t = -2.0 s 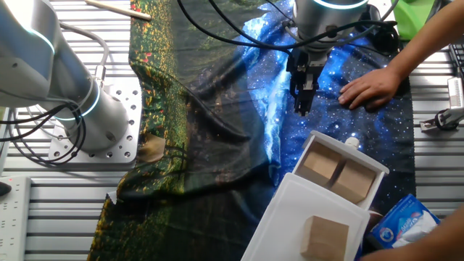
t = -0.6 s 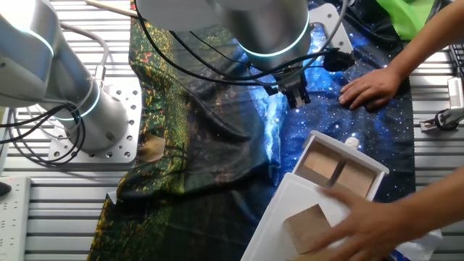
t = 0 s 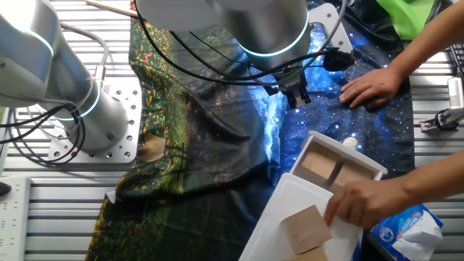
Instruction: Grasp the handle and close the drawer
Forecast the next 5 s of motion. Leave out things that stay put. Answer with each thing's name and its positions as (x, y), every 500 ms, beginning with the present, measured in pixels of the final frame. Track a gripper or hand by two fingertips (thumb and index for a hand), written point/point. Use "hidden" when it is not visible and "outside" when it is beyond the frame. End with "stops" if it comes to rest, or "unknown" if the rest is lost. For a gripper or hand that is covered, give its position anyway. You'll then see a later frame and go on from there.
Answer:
robot gripper: (294, 108)/(302, 106) (294, 108)/(302, 106) (294, 108)/(302, 106) (294, 108)/(302, 106) (294, 108)/(302, 105) (294, 107)/(302, 105) (294, 106)/(302, 104) (296, 105)/(305, 102) (298, 103)/(308, 99) (296, 98)/(314, 100) (293, 96)/(319, 100)
human hand on the left: (339, 191)/(327, 225) (336, 191)/(324, 225) (347, 189)/(342, 220) (412, 170)/(414, 188) outside outside outside outside outside outside outside
human hand on the right: (368, 108)/(351, 107) (384, 111)/(364, 116) (397, 111)/(378, 116) outside outside outside outside outside outside outside outside

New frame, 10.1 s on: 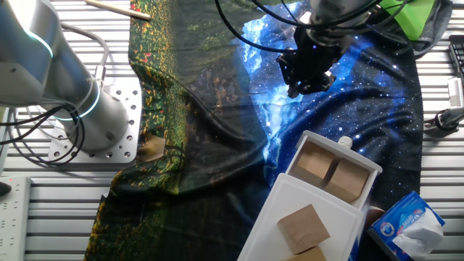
robot gripper: (291, 97)/(321, 93) (292, 96)/(322, 93) (291, 97)/(321, 93) (292, 96)/(322, 93) (293, 96)/(323, 92) (307, 99)/(336, 95) (333, 107)/(362, 103) (336, 112)/(359, 117) (339, 120)/(364, 127) (338, 125)/(365, 137) (337, 131)/(362, 143)

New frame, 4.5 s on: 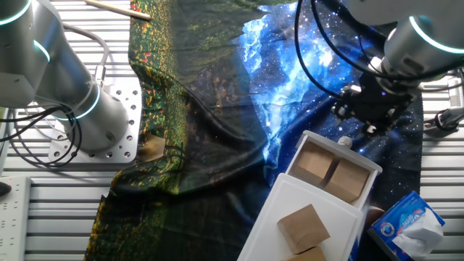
white plastic drawer with knob: (323, 190) (323, 190) (323, 190) (323, 190) (323, 190) (322, 191) (320, 192) (319, 193) (315, 196) (312, 199) (310, 200)
robot gripper: (338, 125)/(365, 137) (337, 131)/(362, 143) (335, 137)/(360, 148) (336, 140)/(357, 150) (338, 141)/(353, 149) (336, 141)/(352, 149) (334, 143)/(350, 151) (331, 144)/(348, 153) (326, 147)/(343, 155) (322, 149)/(339, 157) (320, 150)/(337, 158)

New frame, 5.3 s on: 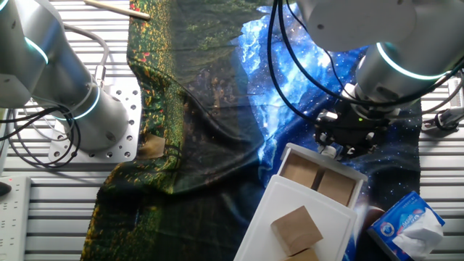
white plastic drawer with knob: (310, 200) (309, 201) (309, 202) (306, 202) (305, 203) (305, 205) (302, 206) (300, 209) (299, 210) stops
robot gripper: (320, 150)/(338, 159) (320, 151)/(337, 160) (319, 152)/(336, 160) (316, 152)/(334, 161) (316, 153)/(333, 162) (315, 155)/(332, 164) (312, 156)/(329, 165) (310, 159)/(327, 167) (309, 160)/(326, 169) (308, 161)/(325, 170) (307, 163)/(323, 172)

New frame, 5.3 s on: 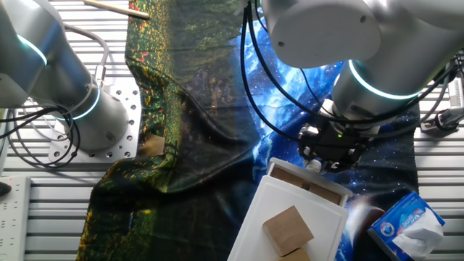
white plastic drawer with knob: (297, 214) (296, 216) (295, 218) (294, 220) (291, 223) (289, 226) stops
robot gripper: (306, 164)/(323, 173) (305, 166)/(322, 174) (304, 168)/(321, 176) (303, 170)/(320, 178) (301, 173)/(318, 181) (299, 175)/(315, 183) stops

